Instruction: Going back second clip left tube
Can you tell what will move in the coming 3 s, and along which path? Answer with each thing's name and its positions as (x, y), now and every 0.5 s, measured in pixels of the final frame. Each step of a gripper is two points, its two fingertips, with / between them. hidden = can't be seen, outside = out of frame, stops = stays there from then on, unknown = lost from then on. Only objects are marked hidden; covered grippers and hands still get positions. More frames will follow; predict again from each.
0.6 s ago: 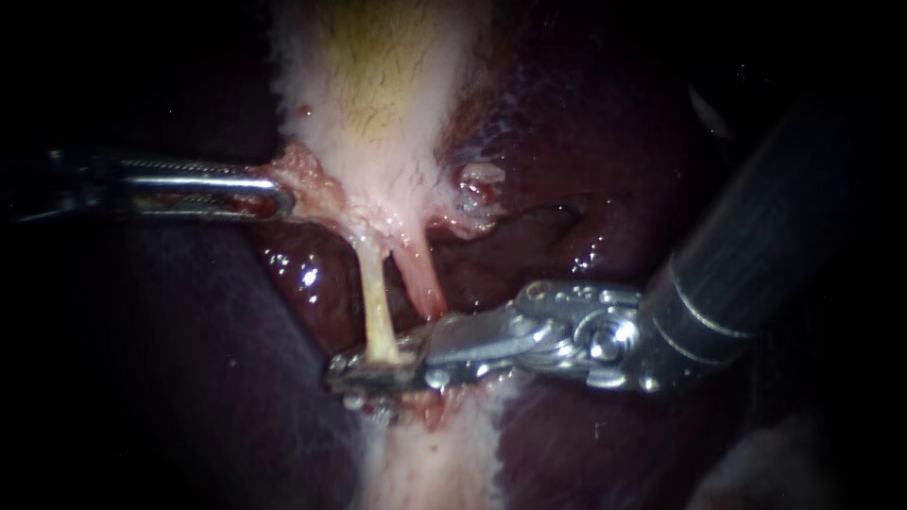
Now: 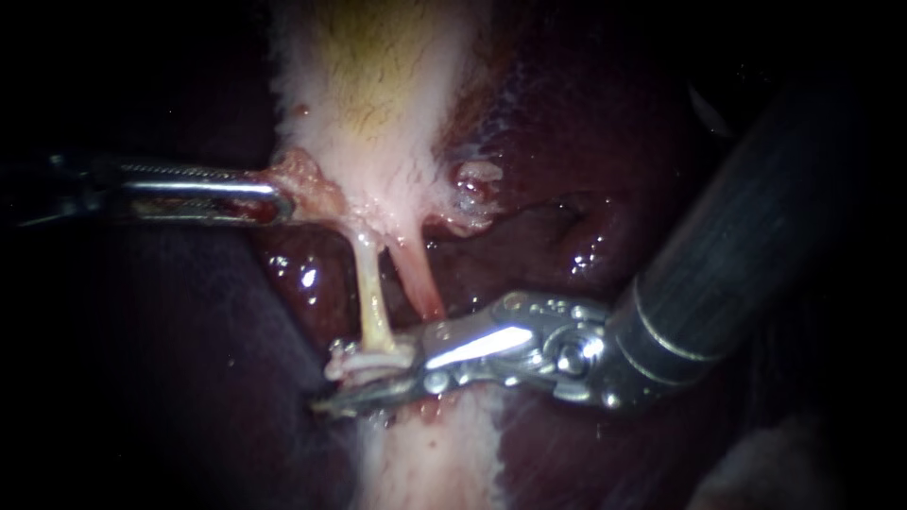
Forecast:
white surgical clip: (371, 363) (381, 334) (387, 336) (387, 337) (387, 337) (391, 336) (395, 334)
yellowish tube: (373, 302) (381, 290) (383, 292) (383, 292) (383, 292) (388, 290) (394, 288)
left gripper: (286, 195)/(286, 213) (291, 203)/(291, 218) (291, 204)/(291, 220) (289, 207)/(289, 222) (291, 206)/(291, 221) (302, 201)/(302, 217) (316, 197)/(315, 214)
right gripper: (335, 348)/(310, 405) (356, 292)/(336, 356) (398, 282)/(388, 363) (529, 238)/(527, 326) (555, 227)/(558, 320) stops

